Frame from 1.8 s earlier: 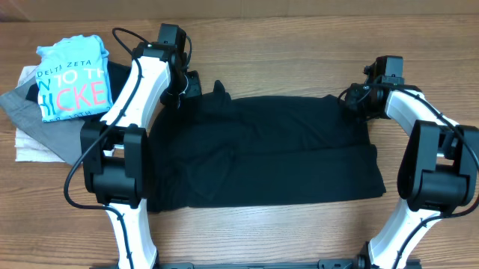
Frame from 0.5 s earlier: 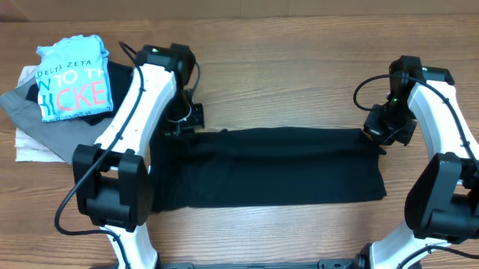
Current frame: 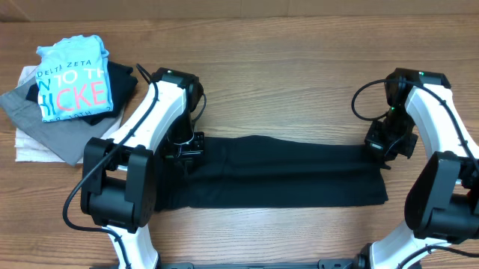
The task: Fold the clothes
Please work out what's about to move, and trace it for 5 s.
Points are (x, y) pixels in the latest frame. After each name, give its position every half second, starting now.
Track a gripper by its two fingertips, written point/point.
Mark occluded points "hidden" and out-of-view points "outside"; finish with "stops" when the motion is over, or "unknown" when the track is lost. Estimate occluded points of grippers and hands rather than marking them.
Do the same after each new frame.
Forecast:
robot's left gripper: (186, 173)/(187, 173) (178, 168)/(191, 167) (185, 148)/(194, 147) (183, 177)/(195, 175) stops
robot's right gripper: (380, 163)/(380, 163) (377, 166)/(389, 170) (362, 158)/(372, 162) (367, 159)/(381, 166) (370, 154)/(383, 159) (371, 154)/(384, 160) (369, 173)/(372, 175) (384, 189)/(394, 196) (366, 161)/(377, 169) (363, 177)/(377, 185) (378, 181)/(392, 190)

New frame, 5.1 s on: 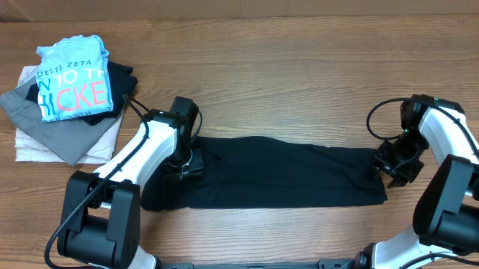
black shirt: (265, 173) (265, 173) (265, 173) (265, 173) (265, 173) (265, 175) (266, 176) (266, 176) (266, 176) (264, 176) (282, 170)
robot's left gripper: (183, 178)/(197, 175) (183, 178)/(197, 175) (183, 178)/(197, 175) (182, 178)/(197, 175) (182, 179)/(197, 176) (177, 186)/(192, 183) (175, 187)/(189, 184) (167, 176)/(189, 170) (167, 177)/(190, 170) (168, 176)/(190, 169) (168, 160)/(190, 152)
robot's right gripper: (372, 177)/(386, 186) (355, 173)/(369, 182) (371, 189)/(371, 189) (370, 158)/(380, 166) (347, 167)/(360, 174) (367, 188)/(379, 196) (377, 188)/(391, 198) (372, 171)/(394, 185) (363, 178)/(383, 191) (364, 182)/(371, 186) (388, 159)/(388, 160)

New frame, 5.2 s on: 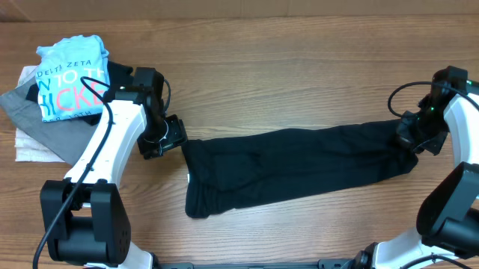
black shirt: (293, 166) (273, 169) (266, 170) stops
robot's left gripper: (163, 154)/(185, 146) (164, 156)/(187, 146) (164, 156)/(187, 147) (164, 156)/(187, 147) (164, 156)/(187, 147) (164, 157)/(187, 147) (161, 168)/(191, 156) (179, 183)/(207, 172) (197, 183)/(217, 176) (198, 182)/(220, 175) (207, 180)/(218, 176)
robot's right gripper: (401, 149)/(402, 149) (349, 143)/(349, 143) (319, 145)/(319, 145) (308, 152)/(309, 152) (296, 159)/(305, 160) (305, 153)/(314, 154) (291, 161)/(303, 162) (287, 162)/(301, 162) stops

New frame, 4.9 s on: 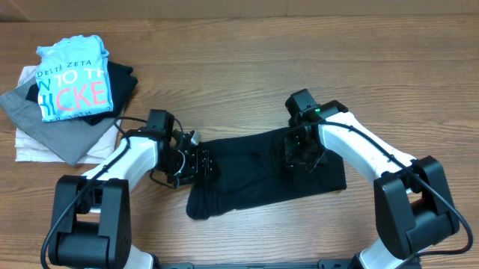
black shirt: (263, 170) (260, 169) (225, 153) (237, 151) (248, 154) (254, 156) (257, 156) (257, 154) (259, 153) (266, 154) (266, 154)
robot's left gripper: (199, 180)/(220, 173) (203, 175)/(203, 175) (174, 141)/(174, 141) (207, 128)/(207, 128) (245, 133)/(245, 133) (271, 144)/(278, 143) (263, 117)/(274, 117) (191, 96)/(203, 92) (191, 105)/(203, 101) (195, 108)/(211, 103) (208, 108)/(226, 105)
robot's right gripper: (287, 165)/(303, 165) (292, 167)/(308, 167) (311, 138)/(328, 141) (300, 157)/(317, 158) (292, 169)/(309, 169) (293, 170)/(309, 170) (315, 152)/(331, 155) (280, 138)/(297, 136) (300, 138)/(302, 138) (312, 149)/(323, 151) (295, 130)/(308, 133)

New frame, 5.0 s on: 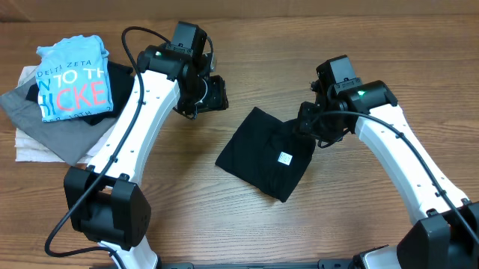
black shirt: (266, 154) (271, 156) (276, 158) (277, 158) (277, 158) (274, 160) (266, 161) (266, 161) (266, 160) (253, 166) (173, 103)
robot's left gripper: (208, 108)/(226, 105) (207, 109)/(225, 106) (207, 110)/(225, 106) (214, 117)/(234, 114) (233, 137)/(254, 136) (238, 168)/(259, 165) (234, 165)/(266, 159) (224, 171)/(257, 160) (232, 167)/(258, 156) (235, 169)/(236, 169) (166, 108)/(167, 107)
robot's right gripper: (295, 130)/(308, 133) (299, 147)/(299, 147) (318, 179)/(325, 182) (325, 175)/(331, 177) (316, 142)/(323, 143) (315, 175)/(318, 175) (295, 179)/(299, 180) (295, 179)/(300, 180) (295, 180)/(300, 181) (302, 182)/(306, 183) (327, 152)/(332, 154)

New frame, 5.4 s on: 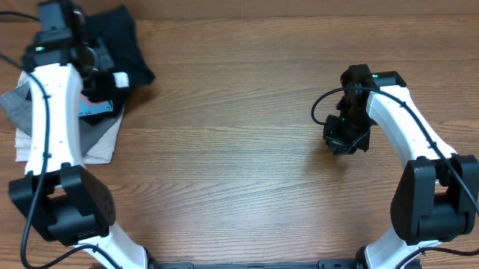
black shirt: (109, 52) (87, 51) (71, 56) (64, 64) (73, 68) (75, 69) (66, 66) stops
robot's left gripper: (98, 63)/(99, 63) (57, 57)/(58, 57) (30, 83)/(60, 62) outside (91, 67)/(104, 55) (86, 58)/(110, 38) (130, 68)/(170, 66) (117, 97)/(161, 95) (82, 133)/(137, 129) (97, 214)/(147, 210) (96, 217)/(146, 213)
robot's right gripper: (329, 153)/(334, 154) (329, 153)/(334, 155) (329, 154)/(334, 155) (328, 149)/(333, 151) (328, 149)/(333, 151) (326, 138)/(331, 140) (314, 63)/(350, 68) (341, 72)/(380, 82) (367, 124)/(410, 134) (363, 174)/(405, 185) (364, 173)/(406, 184)

